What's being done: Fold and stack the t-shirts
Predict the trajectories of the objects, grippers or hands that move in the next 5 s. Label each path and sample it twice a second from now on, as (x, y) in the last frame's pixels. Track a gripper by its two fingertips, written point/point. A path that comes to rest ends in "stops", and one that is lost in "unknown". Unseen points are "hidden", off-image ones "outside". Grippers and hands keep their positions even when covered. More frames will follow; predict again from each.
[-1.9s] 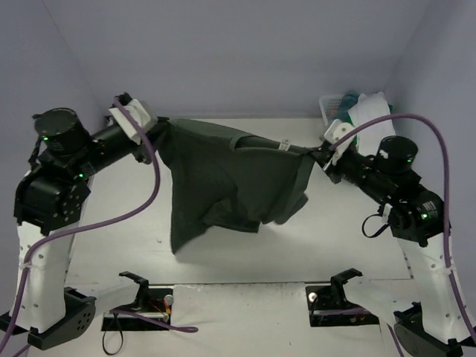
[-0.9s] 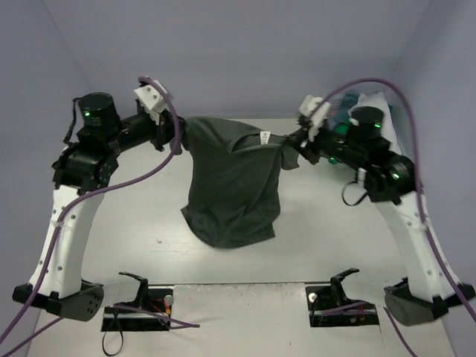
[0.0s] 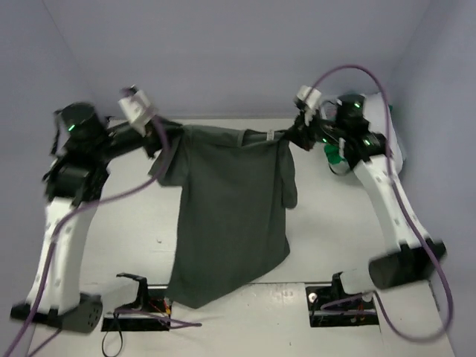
dark grey t-shirt: (225, 208) (228, 203) (227, 200) (221, 200) (214, 200) (213, 192) (229, 184) (239, 179) stops
robot's left gripper: (184, 130)/(184, 130) (192, 139)/(192, 139) (174, 143)/(174, 143) (158, 153)/(158, 153) (147, 157)/(147, 157) (135, 170)/(135, 170) (162, 184)/(162, 184) (180, 195)/(180, 195) (180, 196)/(180, 196) (175, 193)/(181, 197) (169, 193)/(181, 202)
robot's right gripper: (283, 134)/(283, 134) (266, 150)/(269, 149) (260, 163)/(267, 156) (231, 257)/(231, 254) (231, 251)/(231, 250) (256, 224)/(256, 223) (290, 192)/(291, 189) (289, 190)/(297, 178) (288, 242)/(292, 226) (295, 231)/(300, 216) (295, 225)/(299, 213)

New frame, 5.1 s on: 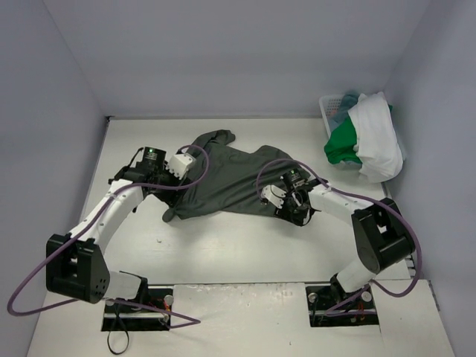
dark grey t-shirt: (237, 179) (237, 179) (237, 179) (235, 180) (220, 186) (206, 191) (195, 195) (227, 143) (232, 114) (244, 183) (248, 234)
robot's left gripper: (168, 193)/(180, 202) (167, 217)/(176, 227) (169, 211)/(179, 222) (174, 220)/(176, 221) (179, 196)/(179, 196) (162, 155)/(162, 155) (144, 136)/(144, 136) (176, 111)/(176, 111) (158, 104)/(158, 104) (158, 154)/(158, 154) (156, 216)/(156, 216)
robot's right gripper: (294, 222)/(297, 214) (293, 216)/(293, 216) (294, 217)/(294, 217) (294, 220)/(294, 220) (293, 208)/(293, 208) (318, 164)/(318, 164) (308, 137)/(308, 137) (312, 89)/(312, 89) (327, 125)/(327, 125) (347, 142)/(347, 142) (363, 173)/(363, 173)

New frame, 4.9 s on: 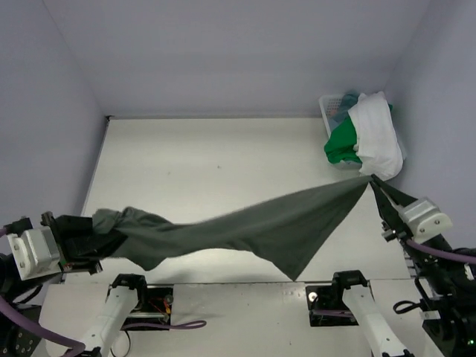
dark grey t-shirt: (253, 229) (232, 250) (227, 215) (226, 206) (225, 198) (225, 190) (225, 190) (225, 190) (233, 186) stops
robot's left gripper: (149, 210)/(149, 210) (177, 188)/(177, 188) (192, 168)/(192, 168) (185, 141)/(193, 142) (182, 148)/(198, 150) (173, 146)/(190, 151) (174, 161)/(191, 166) (173, 161)/(190, 166) (174, 166)/(190, 171) stops
robot's right gripper: (369, 168)/(369, 168) (317, 165)/(317, 165) (295, 155)/(295, 155) (300, 149)/(300, 149) (302, 150)/(302, 150) (298, 139)/(298, 139) (297, 163)/(297, 163) (304, 161)/(304, 161) (308, 146)/(313, 143) (304, 146)/(317, 138) (288, 144)/(288, 144)

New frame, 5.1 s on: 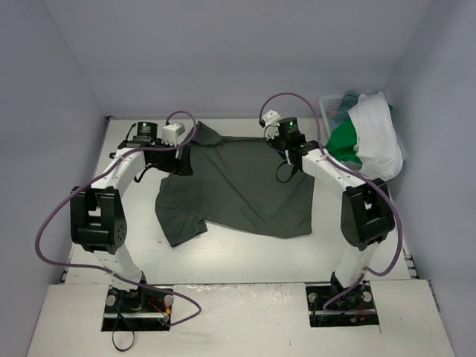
dark grey t-shirt: (234, 185) (234, 185) (234, 189) (234, 197) (235, 200) (236, 200) (236, 200) (236, 200) (236, 200) (235, 197) (235, 196)
robot's left gripper: (175, 170)/(191, 174) (179, 177)/(195, 181) (185, 196)/(186, 196) (184, 203)/(184, 203) (179, 210)/(179, 210) (177, 152)/(185, 156) (188, 158)/(193, 160) (187, 150)/(193, 152) (191, 156)/(191, 156) (197, 126)/(197, 126) (196, 131)/(205, 133)
robot's right gripper: (286, 147)/(286, 147) (274, 189)/(274, 189) (274, 195)/(274, 195) (278, 197)/(278, 197) (282, 196)/(282, 195) (281, 193)/(283, 191) (278, 195)/(280, 193) (279, 199)/(280, 197) stops

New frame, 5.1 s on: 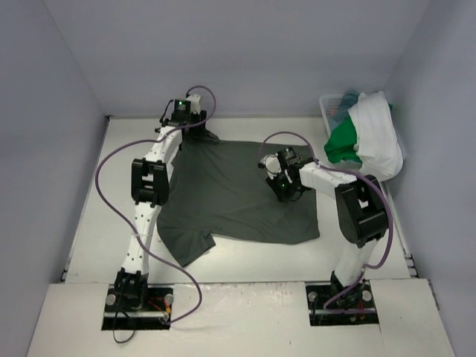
robot's left gripper: (194, 131)/(204, 132) (185, 129)/(199, 130) (190, 114)/(191, 114) (198, 142)/(198, 142) (184, 140)/(192, 141) (180, 166)/(187, 171) (173, 213)/(179, 221) (177, 228)/(181, 238) (178, 226)/(183, 235) (179, 228)/(183, 238) (182, 231)/(185, 241)
robot's right gripper: (280, 201)/(281, 200) (280, 201)/(281, 200) (280, 200)/(280, 200) (281, 200)/(282, 200) (300, 191)/(305, 188) (303, 177)/(309, 171) (318, 226)/(322, 214) (322, 240)/(323, 223) (319, 238)/(320, 224) (316, 234)/(316, 225) (316, 232)/(316, 225)

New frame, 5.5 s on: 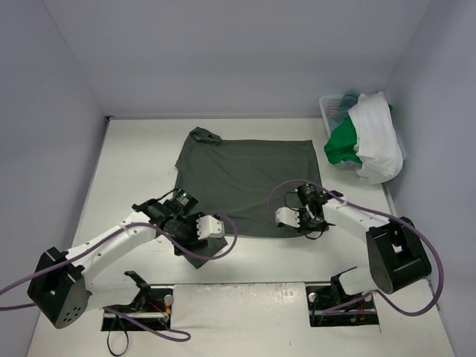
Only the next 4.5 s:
dark grey t-shirt: (242, 193) (242, 193) (242, 193) (242, 193) (241, 193) (241, 188) (240, 183) (241, 179) stops
robot's left gripper: (190, 240)/(191, 252) (203, 249)/(202, 268) (208, 252)/(207, 264) (209, 254)/(209, 254) (202, 249)/(202, 249) (197, 233)/(197, 233) (194, 207)/(194, 207) (194, 193)/(194, 193) (197, 189)/(197, 189) (195, 182)/(195, 182)
robot's right gripper: (316, 228)/(316, 228) (316, 228)/(316, 228) (316, 228)/(316, 228) (316, 228)/(316, 228) (315, 223)/(315, 223) (317, 218)/(317, 218) (316, 208)/(316, 208) (314, 201)/(314, 201) (312, 182)/(312, 182) (309, 183)/(309, 183)

